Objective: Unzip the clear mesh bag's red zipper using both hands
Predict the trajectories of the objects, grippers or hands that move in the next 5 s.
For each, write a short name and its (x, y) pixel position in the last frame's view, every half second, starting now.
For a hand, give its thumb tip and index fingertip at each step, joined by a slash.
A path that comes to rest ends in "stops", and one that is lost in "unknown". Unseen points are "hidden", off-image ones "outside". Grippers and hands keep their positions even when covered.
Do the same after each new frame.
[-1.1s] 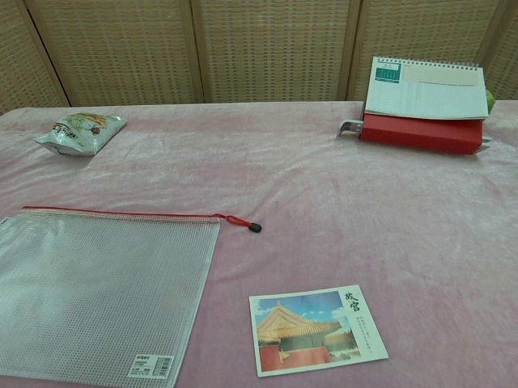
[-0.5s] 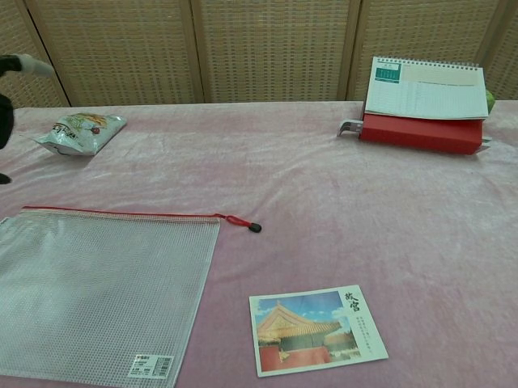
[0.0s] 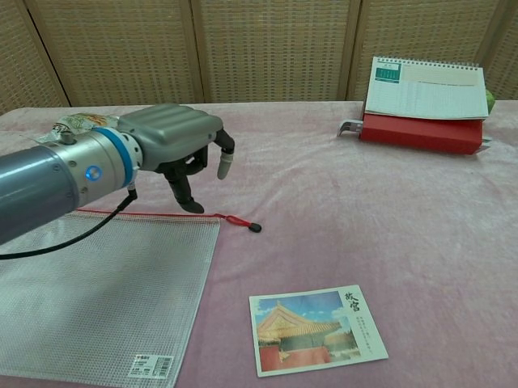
clear mesh bag with red zipper: (86, 297) (86, 297) (86, 297) (86, 297) (86, 297) (89, 296) (97, 294) (159, 255) (212, 235) (230, 229) (236, 227)
left robot hand: (201, 210)/(221, 176) (232, 216)/(243, 199) (238, 224)/(247, 211) (245, 230)/(253, 220) (248, 226)/(255, 221) (248, 208)/(254, 205) (248, 178)/(253, 175) (266, 104)/(271, 100) (309, 77)/(313, 73) (327, 68)/(331, 63) (333, 64)/(337, 60)
right robot hand: outside outside outside outside outside outside outside (516, 139)/(512, 105) (445, 159)/(413, 125) (364, 159)/(350, 133) (330, 142)/(326, 122)

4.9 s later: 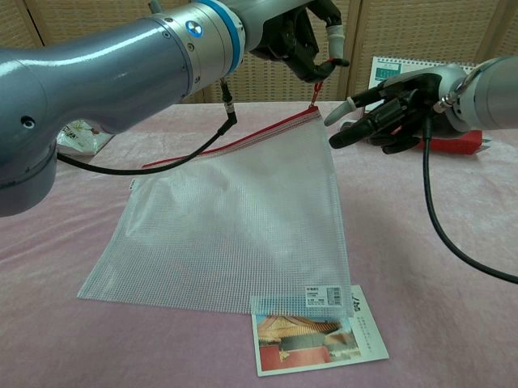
clear mesh bag with red zipper: (236, 227) (237, 228) (241, 226) (248, 221) (258, 209) (277, 182) (297, 144) (300, 136) (295, 145) (301, 231) (301, 231)
left robot hand: (333, 65)/(337, 60) (334, 64)/(338, 59) (336, 64)/(340, 58) (333, 63)/(337, 57) (302, 66)/(306, 61) (249, 70)/(254, 64) (178, 71)/(183, 65) (122, 77)/(126, 70) (108, 91)/(107, 79) (61, 77)/(18, 39) outside
right robot hand: (332, 143)/(326, 123) (323, 136)/(327, 119) (318, 131)/(327, 119) (317, 129)/(326, 117) (322, 113)/(329, 103) (337, 74)/(345, 70) (382, 36)/(389, 37) (400, 36)/(408, 37) (395, 53)/(403, 53) (438, 108)/(422, 41) outside

